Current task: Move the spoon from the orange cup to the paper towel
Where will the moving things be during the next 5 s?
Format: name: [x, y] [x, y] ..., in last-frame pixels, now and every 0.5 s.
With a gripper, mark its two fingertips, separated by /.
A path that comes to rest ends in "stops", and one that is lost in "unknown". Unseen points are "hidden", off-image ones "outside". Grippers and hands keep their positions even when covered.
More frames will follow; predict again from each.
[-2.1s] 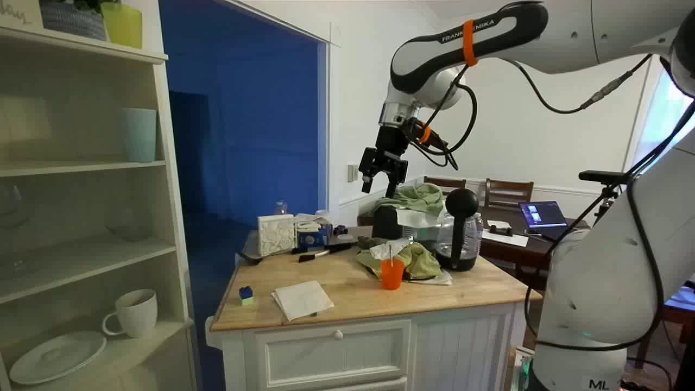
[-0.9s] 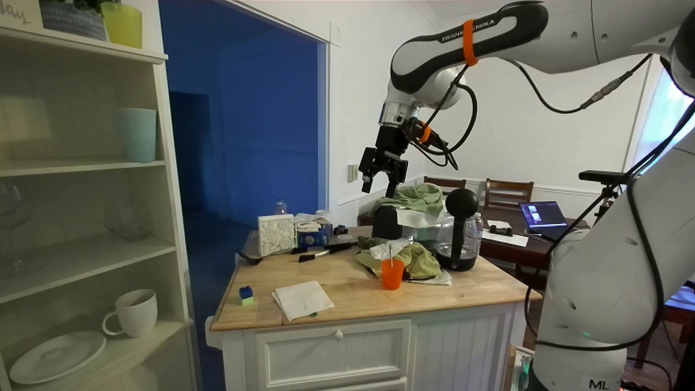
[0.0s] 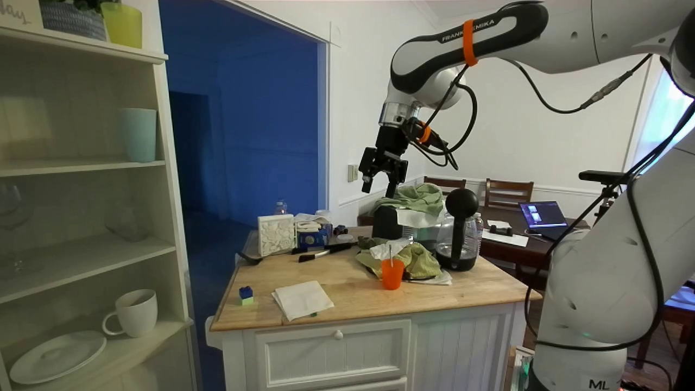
gripper: [389, 197]/[367, 193] [389, 197]/[367, 193] [390, 196]/[367, 194] [409, 202]/[383, 204] [417, 221]/[390, 224] [417, 231]/[392, 234] [414, 237]/[390, 239] [414, 238]/[389, 240] [409, 249]/[384, 250] [405, 252]/[388, 254] [401, 259]/[394, 259]

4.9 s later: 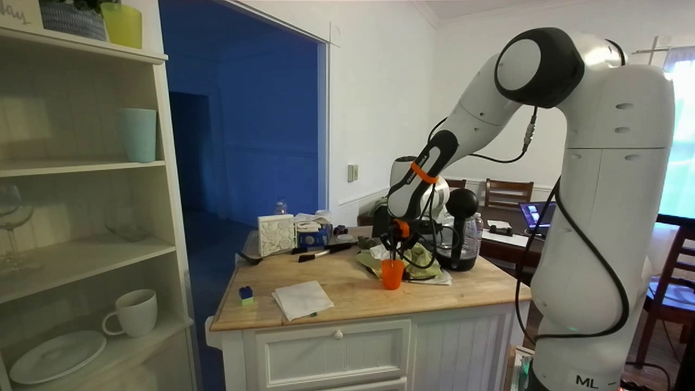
metal spoon: [391, 263] [391, 263] [389, 263] [389, 263] [389, 263] [388, 263] [387, 264] [388, 265] [387, 259] [378, 258] [369, 258]
gripper: [401, 257]/[394, 258] [402, 261]/[392, 262] [400, 261]/[390, 262] [397, 257]/[388, 258] [395, 261]/[385, 261] [392, 266]/[382, 267] [391, 265]/[381, 265] [388, 266]/[385, 266] [387, 261]/[385, 261] [387, 248]/[385, 248] [380, 240]/[378, 240]

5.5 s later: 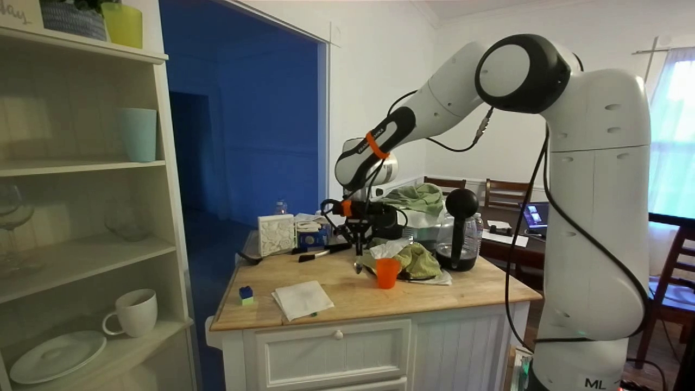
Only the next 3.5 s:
metal spoon: [358, 257] [330, 268] [321, 270] [314, 279] [307, 289] [304, 293] stops
gripper: [361, 254]/[360, 254] [333, 267]/[331, 266] [326, 269]/[325, 268] [323, 274]/[321, 273] [313, 289]/[311, 288] [308, 292]/[306, 291] [310, 293]/[301, 289] [315, 277]/[293, 270]

